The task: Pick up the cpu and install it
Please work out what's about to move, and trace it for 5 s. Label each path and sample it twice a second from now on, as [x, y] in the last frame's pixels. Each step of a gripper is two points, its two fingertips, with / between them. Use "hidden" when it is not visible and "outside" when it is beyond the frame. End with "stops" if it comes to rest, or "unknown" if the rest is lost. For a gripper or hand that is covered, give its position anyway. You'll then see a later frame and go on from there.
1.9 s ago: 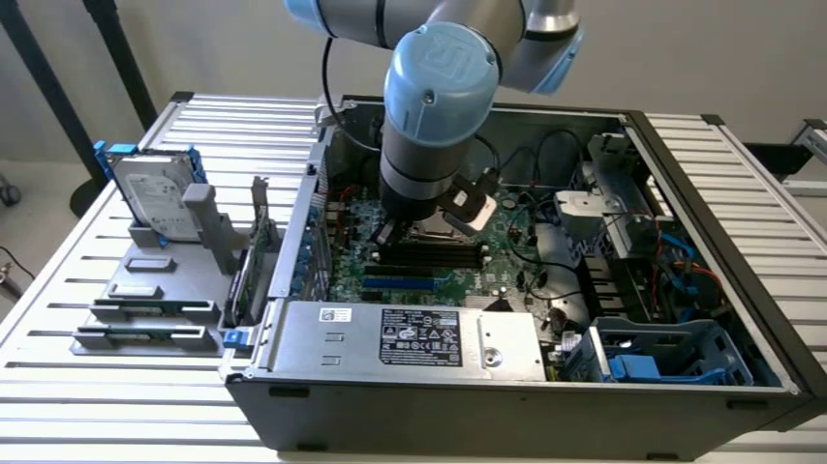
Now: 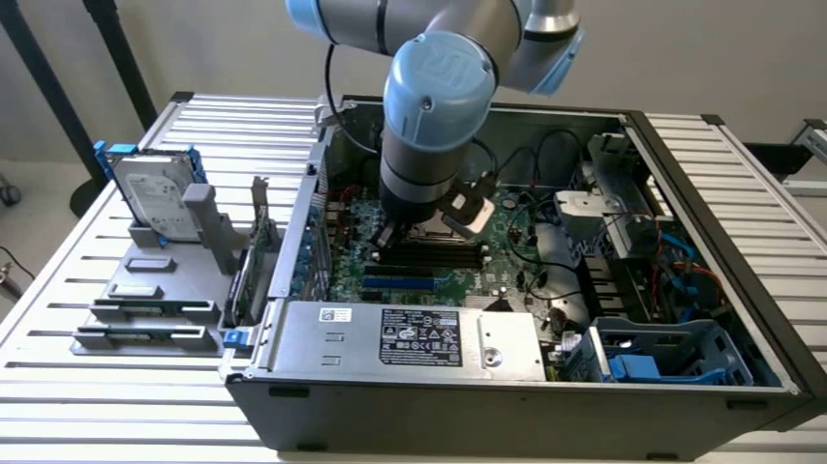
gripper: [403, 236]/[403, 235] [403, 236]/[404, 236] [403, 238]/[404, 237] [403, 240]/[404, 240] [403, 237]/[404, 236] [403, 228]/[403, 228] [401, 221]/[402, 221] [400, 216]/[400, 216] [398, 211]/[399, 211] stops

